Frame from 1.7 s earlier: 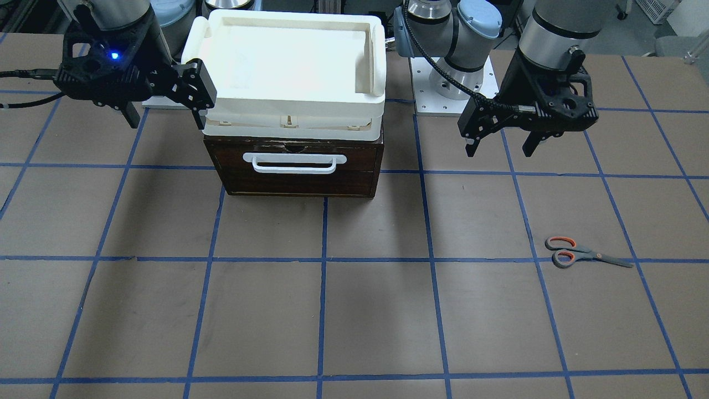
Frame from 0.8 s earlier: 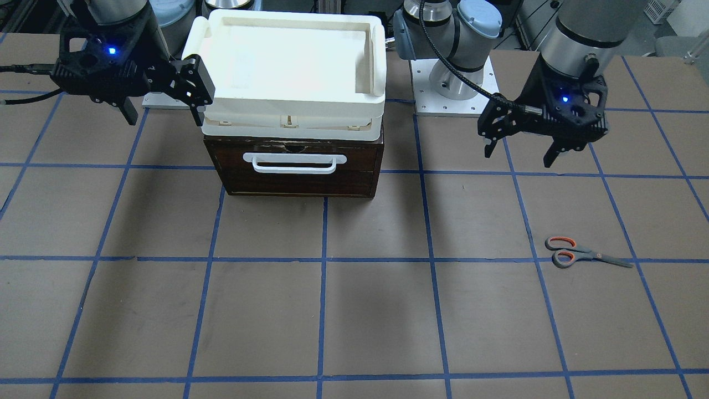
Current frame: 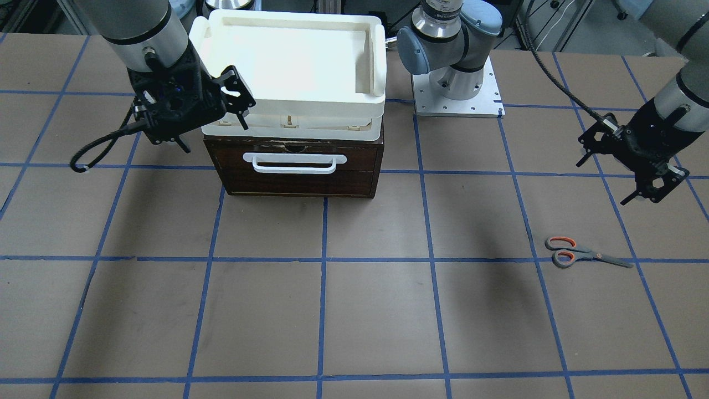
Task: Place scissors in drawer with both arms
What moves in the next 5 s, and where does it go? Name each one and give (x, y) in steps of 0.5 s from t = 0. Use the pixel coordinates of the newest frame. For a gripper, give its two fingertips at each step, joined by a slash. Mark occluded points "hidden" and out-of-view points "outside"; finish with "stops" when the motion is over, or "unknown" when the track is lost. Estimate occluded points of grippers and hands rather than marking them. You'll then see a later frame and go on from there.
wooden drawer with white handle: (295, 149) (295, 149) (295, 149) (295, 149) (295, 149) (295, 149) (295, 149) (295, 151) (295, 156) (294, 173) (293, 182)
robot's left gripper: (619, 201)/(578, 167) (621, 227)/(604, 188) (609, 258)/(606, 222) (606, 277)/(604, 242) (594, 273)/(591, 238) (588, 269)/(584, 235) (585, 266)/(582, 233) (588, 266)/(585, 234) (586, 267)/(583, 234) (582, 267)/(580, 238) (581, 265)/(579, 242)
robot's right gripper: (241, 127)/(188, 146) (261, 153)/(228, 194) (268, 170)/(255, 216) (286, 164)/(288, 208) (290, 158)/(293, 200) (291, 157)/(292, 199) (292, 162)/(292, 200) (293, 177)/(294, 207) (290, 195)/(292, 226) (291, 215)/(292, 247) (291, 229)/(293, 263)

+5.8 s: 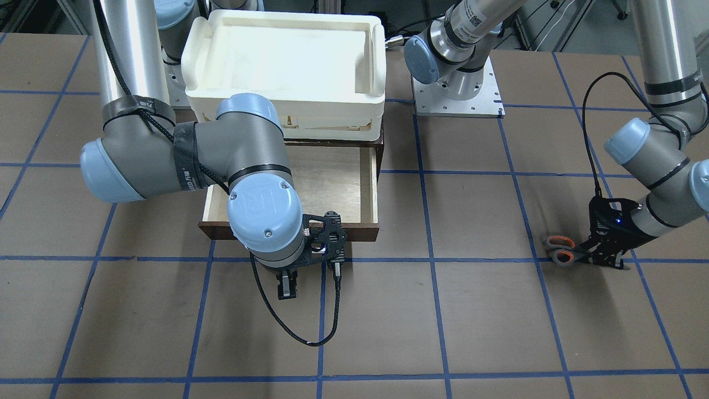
orange-handled scissors: (580, 253) (586, 251) (582, 237) (578, 222) (530, 211) (461, 203) (410, 198) (363, 194) (317, 190) (301, 194) (293, 198)
robot's left gripper: (583, 261)/(582, 249) (589, 261)/(588, 249) (602, 253)/(599, 241) (594, 234)/(591, 220) (552, 216)/(548, 201) (474, 210)/(469, 194) (411, 196)/(407, 181) (368, 194)/(364, 178) (329, 193)/(325, 179) (311, 197)/(308, 183) (303, 203)/(300, 189)
robot's right gripper: (286, 244)/(288, 279) (286, 250)/(289, 285) (285, 249)/(288, 287) (275, 229)/(275, 275) (261, 163)/(249, 210) (261, 107)/(223, 142) (266, 103)/(208, 121) (263, 104)/(203, 110) (241, 111)/(180, 114) (228, 112)/(167, 109) (227, 113)/(167, 108)

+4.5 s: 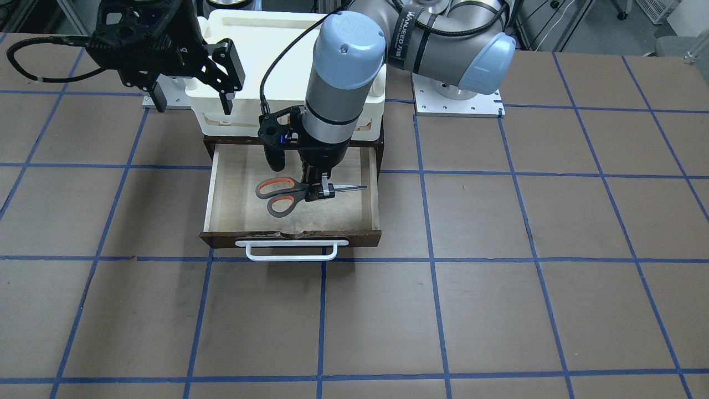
orange-handled scissors: (299, 194) (293, 198) (287, 202) (289, 203) (290, 210) stops
robot's left gripper: (311, 198)/(307, 184) (302, 203)/(299, 189) (297, 206)/(294, 192) (299, 210)/(294, 186) (302, 211)/(294, 173) (336, 210)/(320, 171) (410, 208)/(381, 168) (496, 199)/(452, 167) (520, 191)/(469, 169) (524, 187)/(472, 166) (525, 181)/(472, 160)

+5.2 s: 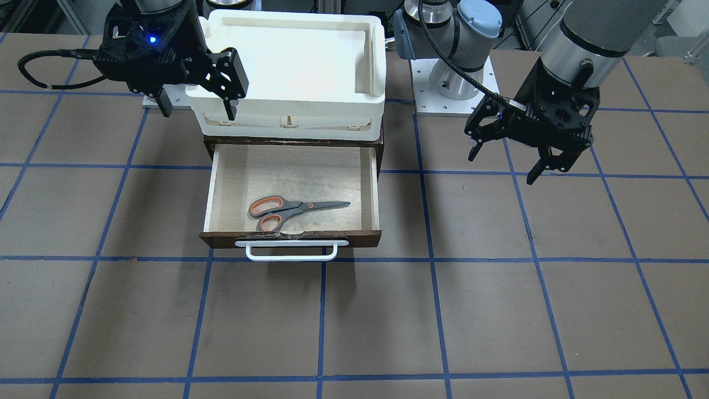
robot's left gripper: (526, 180)/(473, 159) (525, 180)/(472, 160) (524, 180)/(471, 161) (523, 181)/(470, 161) (522, 182)/(470, 162) (520, 189)/(468, 169) (520, 188)/(467, 172) (517, 167)/(464, 159) (523, 158)/(471, 153) (526, 155)/(473, 150) (517, 142)/(463, 139)

